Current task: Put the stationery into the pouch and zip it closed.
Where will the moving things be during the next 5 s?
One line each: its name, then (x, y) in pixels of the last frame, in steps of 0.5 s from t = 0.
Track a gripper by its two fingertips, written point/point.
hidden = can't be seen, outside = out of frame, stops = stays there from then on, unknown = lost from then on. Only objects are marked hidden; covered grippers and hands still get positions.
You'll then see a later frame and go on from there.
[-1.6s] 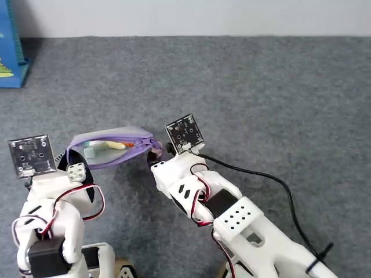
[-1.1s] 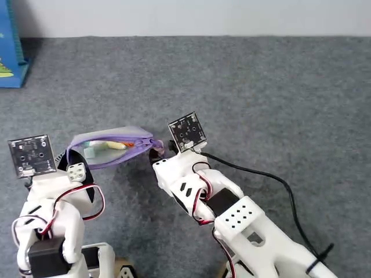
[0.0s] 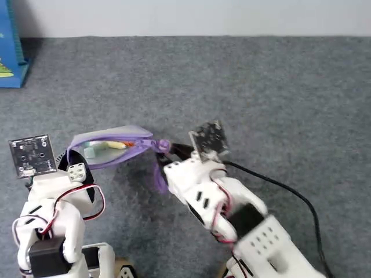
translucent purple-edged zipper pouch: (110, 147) (120, 149) (131, 152) (141, 157) (143, 158) (143, 158) (143, 158) (143, 158) (143, 154) (143, 146) (160, 129)
left gripper: (66, 151)/(71, 149) (98, 138)/(119, 145) (131, 125)/(168, 140) (127, 137)/(169, 156) (97, 151)/(143, 163) (92, 155)/(138, 165) stops
right gripper: (157, 152)/(168, 144) (168, 164)/(179, 158) (179, 176)/(189, 172) (186, 151)/(193, 148) (198, 164)/(202, 159) (200, 177)/(210, 173) (200, 189)/(214, 185) (201, 195)/(212, 192) (204, 180)/(213, 176) (206, 153)/(216, 149) (212, 111)/(223, 105)

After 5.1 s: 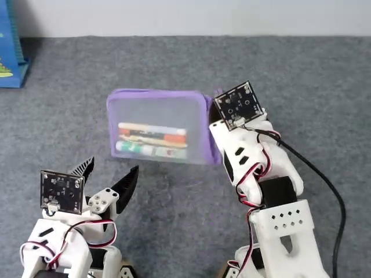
translucent purple-edged zipper pouch: (163, 126) (179, 113) (182, 113) (173, 118) (176, 108) (190, 91) (178, 100) (175, 115) (182, 117) (183, 124) (183, 137)
left gripper: (94, 156)/(139, 165) (94, 156)/(139, 165) (85, 156)/(131, 162) (79, 156)/(125, 160) (78, 156)/(124, 160) (78, 156)/(124, 160) (78, 157)/(124, 160) (69, 150)/(116, 150) (93, 142)/(137, 145) (119, 137)/(160, 148) (129, 135)/(169, 149)
right gripper: (213, 102)/(224, 96) (198, 71)/(215, 63) (185, 68)/(202, 57) (179, 82)/(195, 70) (181, 71)/(199, 60) (188, 44)/(205, 34) (181, 60)/(195, 51) (178, 74)/(193, 64) (178, 71)/(193, 60) (168, 84)/(182, 73) (157, 106)/(170, 94)

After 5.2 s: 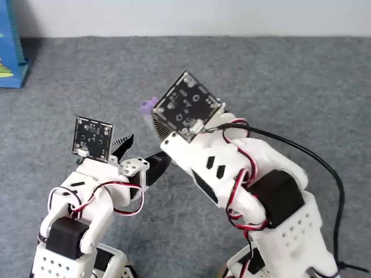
translucent purple-edged zipper pouch: (183, 142) (180, 148) (173, 156) (174, 166) (173, 169) (181, 167) (183, 156) (182, 153) (180, 156) (178, 158) (175, 158)
left gripper: (133, 134)/(173, 149) (111, 145)/(157, 162) (108, 155)/(159, 180) (119, 159)/(163, 194) (148, 168)/(171, 223) (158, 165)/(177, 215) (160, 165)/(168, 185) (155, 169)/(166, 183) (147, 175)/(171, 203) (137, 180)/(173, 218) (126, 178)/(166, 213)
right gripper: (152, 115)/(165, 103) (161, 127)/(173, 115) (146, 142)/(158, 129) (163, 175)/(172, 163) (163, 188)/(172, 174) (164, 195)/(170, 182) (174, 195)/(182, 178) (178, 193)/(187, 175) (176, 192)/(184, 174) (175, 186)/(183, 168) (177, 161)/(188, 145)

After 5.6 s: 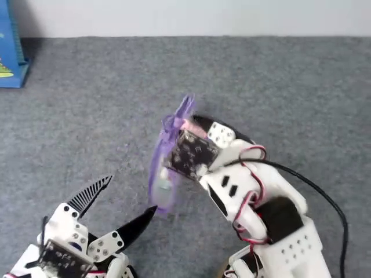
translucent purple-edged zipper pouch: (172, 156) (173, 140) (176, 131) (183, 130) (185, 138) (184, 137) (183, 140) (200, 149) (185, 150) (168, 145) (170, 152)
left gripper: (112, 175)/(157, 206) (122, 173)/(163, 202) (120, 159)/(162, 182) (109, 136)/(154, 149) (108, 135)/(153, 148) (109, 135)/(155, 148) (115, 133)/(160, 148) (113, 134)/(159, 150) (112, 132)/(158, 148) (112, 127)/(159, 142) (100, 121)/(146, 131)
right gripper: (181, 131)/(192, 116) (192, 112)/(205, 99) (202, 108)/(216, 96) (211, 118)/(226, 106) (201, 130)/(216, 115) (214, 127)/(222, 111) (216, 136)/(225, 120) (218, 120)/(233, 104) (201, 120)/(217, 105) (181, 131)/(194, 115) (178, 131)/(192, 114)

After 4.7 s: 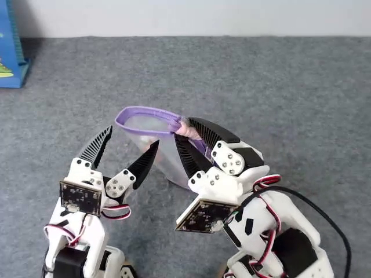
translucent purple-edged zipper pouch: (167, 145) (172, 156) (180, 169) (178, 168) (176, 167) (173, 166) (173, 165) (171, 163) (171, 160) (188, 156) (195, 168)
left gripper: (112, 125)/(159, 140) (92, 118)/(138, 125) (115, 122)/(159, 136) (128, 137)/(169, 156) (141, 152)/(179, 177) (154, 166)/(188, 197) (164, 168)/(195, 199) (157, 164)/(182, 183) (149, 161)/(171, 171) (152, 150)/(172, 159) (159, 146)/(178, 161)
right gripper: (174, 134)/(188, 118) (181, 129)/(195, 112) (168, 148)/(179, 131) (165, 148)/(177, 130) (163, 147)/(175, 130) (161, 149)/(172, 131) (163, 147)/(174, 130) (166, 149)/(178, 132) (170, 157)/(182, 140) (177, 172)/(190, 156) (174, 186)/(185, 169)

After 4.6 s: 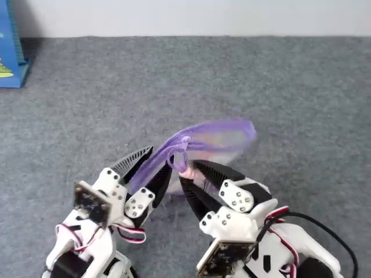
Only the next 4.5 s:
translucent purple-edged zipper pouch: (192, 155) (196, 171) (196, 170) (181, 158) (195, 178) (199, 186) (191, 182) (168, 181) (155, 183) (156, 176)
left gripper: (153, 146)/(173, 155) (161, 146)/(179, 162) (154, 158)/(175, 181) (113, 145)/(155, 167) (133, 151)/(171, 179) (144, 159)/(177, 194) (144, 160)/(176, 199) (143, 159)/(169, 202) (137, 169)/(155, 201) (131, 177)/(141, 189)
right gripper: (179, 176)/(192, 160) (172, 189)/(184, 171) (162, 182)/(173, 164) (155, 181)/(163, 165) (166, 204)/(174, 187) (165, 208)/(174, 189) (152, 205)/(161, 184) (148, 211)/(154, 189) (149, 210)/(154, 188) (154, 196)/(160, 177)

